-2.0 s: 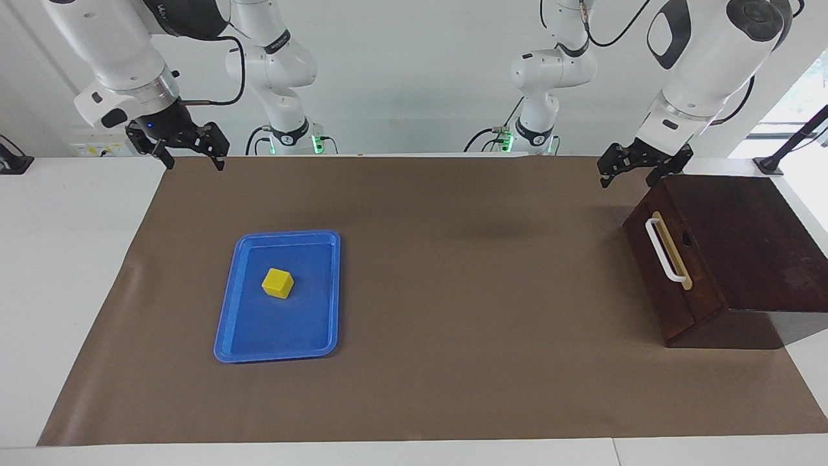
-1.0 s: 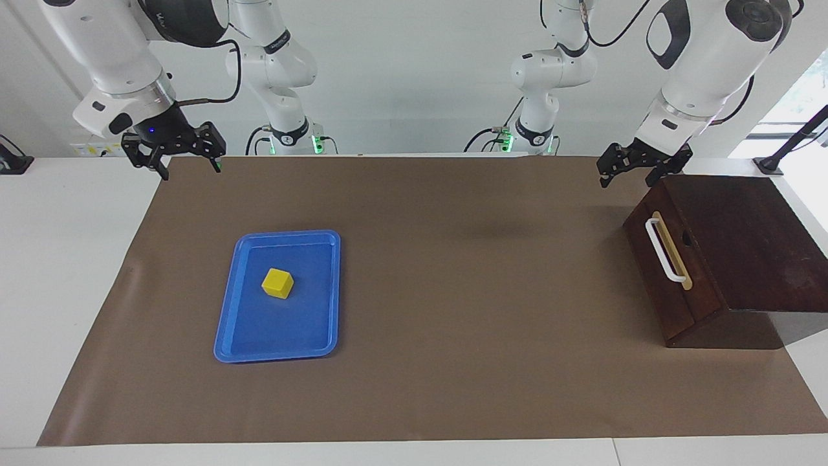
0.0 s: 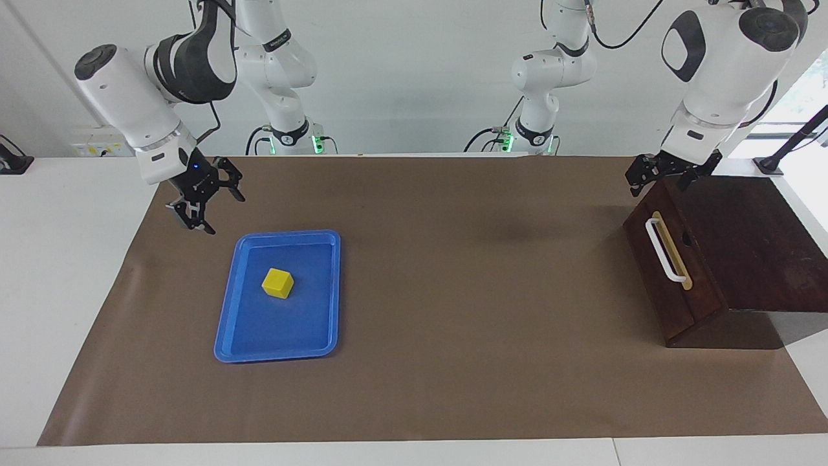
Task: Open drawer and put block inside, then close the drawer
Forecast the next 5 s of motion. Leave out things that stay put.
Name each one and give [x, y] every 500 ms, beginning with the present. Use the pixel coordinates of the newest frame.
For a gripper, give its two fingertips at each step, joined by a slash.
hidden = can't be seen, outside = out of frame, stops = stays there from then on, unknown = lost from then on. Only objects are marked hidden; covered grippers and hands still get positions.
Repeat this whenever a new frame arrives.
yellow block: [277, 282] [277, 282] [277, 282] [277, 282] [277, 282] [277, 283] [277, 285] [287, 285] [340, 253] [381, 228] [419, 204]
wooden drawer with white handle: [709, 256] [709, 256] [709, 256] [709, 256] [709, 256] [707, 256] [692, 256] [667, 256] stops
robot's left gripper: [636, 193]/[679, 187] [632, 218]/[677, 212] [614, 241]/[656, 233] [629, 255]/[671, 247] [625, 258]/[667, 251] [632, 261]/[673, 254] [600, 270]/[640, 264] [574, 271]/[614, 265] [576, 267]/[616, 260] [571, 237]/[608, 221] [571, 242]/[577, 210]
robot's right gripper: [213, 233]/[240, 203] [234, 264]/[255, 232] [250, 278]/[271, 247] [261, 293]/[279, 263] [263, 294]/[281, 265] [267, 297]/[285, 268] [273, 294]/[284, 277] [281, 296]/[291, 278] [338, 264]/[343, 245] [392, 232]/[395, 212] [435, 206]/[433, 187]

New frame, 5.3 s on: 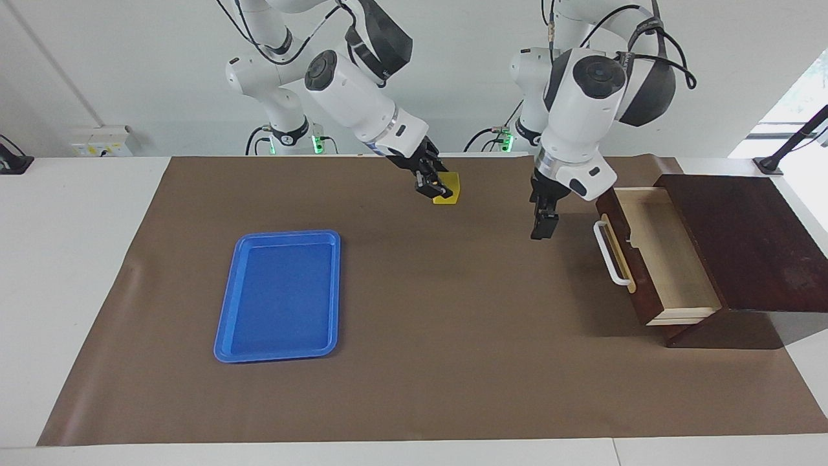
yellow block: [445, 188] [451, 189] [457, 196] [463, 200] [466, 199] [464, 201] [465, 202] [467, 203] [483, 203] [559, 202] [632, 203]
robot's left gripper: [537, 237]/[534, 203] [524, 233]/[519, 200] [525, 236]/[519, 203] [510, 234]/[504, 201] [484, 230]/[480, 197] [474, 224]/[472, 199] [473, 220]/[471, 202] [473, 220]/[472, 201] [481, 223]/[478, 204] [544, 224]/[539, 205] [651, 221]/[640, 202]
robot's right gripper: [449, 195]/[447, 177] [453, 195]/[451, 177] [460, 202]/[458, 183] [466, 208]/[464, 189] [468, 206]/[466, 188] [467, 208]/[465, 189] [467, 209]/[465, 190] [467, 209]/[466, 189] [467, 210]/[467, 178] [463, 207]/[464, 172] [411, 203]/[418, 165]

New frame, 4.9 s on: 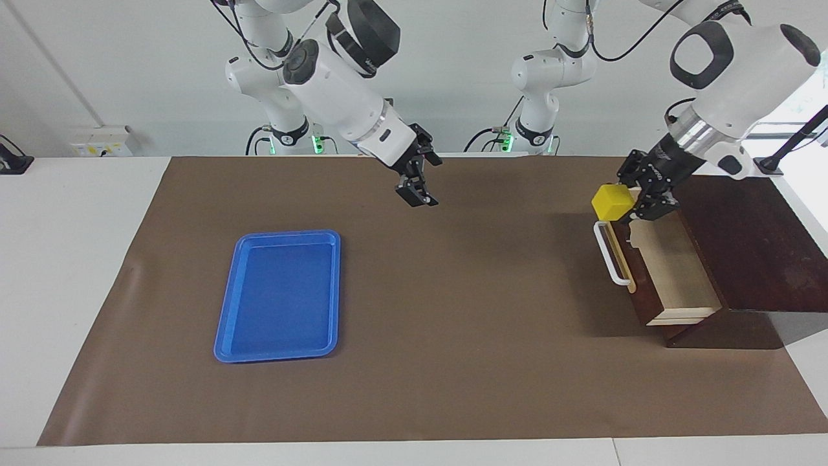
yellow block: [613, 202] [676, 207] [656, 229] [650, 242] [652, 243] [656, 243] hidden hidden hidden hidden hidden
wooden drawer with white handle: [662, 256] [662, 256] [662, 256] [662, 256] [662, 256] [668, 254] [701, 256] [708, 256] stops
robot's left gripper: [626, 221]/[616, 202] [687, 226]/[678, 208] [666, 246]/[659, 228] [667, 250]/[656, 223] [644, 239]/[635, 207] [627, 257]/[617, 225] [679, 254]/[660, 223] [686, 248]/[672, 216] [639, 200]/[660, 176] [624, 193]/[660, 181] [606, 178]/[647, 172]
robot's right gripper: [434, 203]/[437, 166] [343, 197]/[362, 160] [268, 196]/[298, 162] [206, 195]/[248, 169] [174, 171]/[221, 158] [158, 156]/[207, 154] [151, 152]/[200, 152] [151, 163]/[199, 163] stops

